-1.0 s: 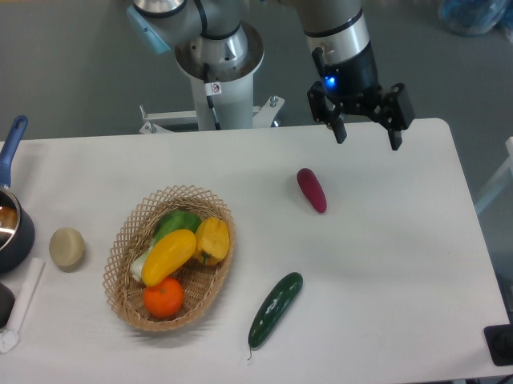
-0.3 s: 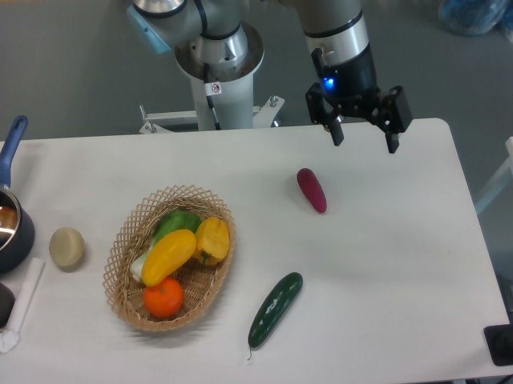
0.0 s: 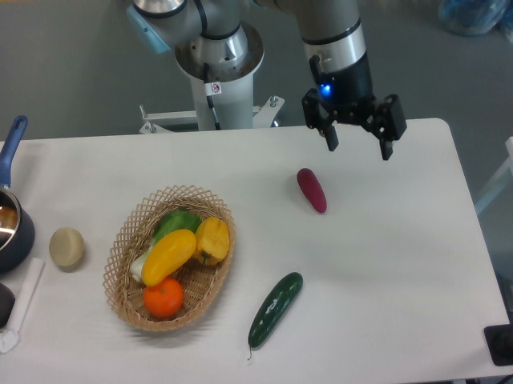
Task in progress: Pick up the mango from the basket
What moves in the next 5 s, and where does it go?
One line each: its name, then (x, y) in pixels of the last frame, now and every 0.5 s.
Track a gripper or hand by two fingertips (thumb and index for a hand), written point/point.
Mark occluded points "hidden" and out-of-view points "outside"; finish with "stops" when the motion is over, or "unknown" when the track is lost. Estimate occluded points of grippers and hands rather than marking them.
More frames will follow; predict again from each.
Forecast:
yellow mango: (168, 256) (168, 256) (196, 250) (196, 248) stops
wicker basket: (169, 258) (169, 258) (201, 253) stops
orange: (163, 297) (163, 297) (174, 283) (174, 281) stops
yellow bell pepper: (211, 241) (211, 241) (244, 262) stops
green bok choy: (168, 241) (168, 241) (210, 235) stops
human hand: outside (176, 341)/(177, 310) (164, 342)/(170, 311) outside outside outside outside outside outside outside outside
gripper: (391, 151)/(340, 145) (382, 164)/(331, 160) (346, 198)/(295, 193) (322, 218)/(272, 212) (283, 243)/(240, 225) (240, 249)/(212, 220) (226, 256)/(201, 224) (217, 260)/(194, 228) (206, 262)/(183, 230) stops

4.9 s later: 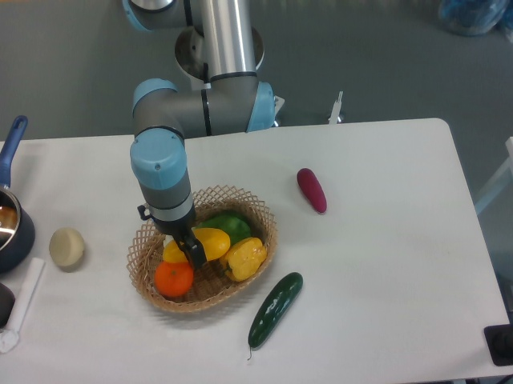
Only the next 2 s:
yellow mango: (196, 246) (196, 244) (200, 241) (210, 239) (264, 238)
gripper: (205, 264)/(181, 233) (209, 266)/(186, 235) (205, 261)/(191, 243) (206, 258)/(192, 241) (272, 256)/(250, 243)

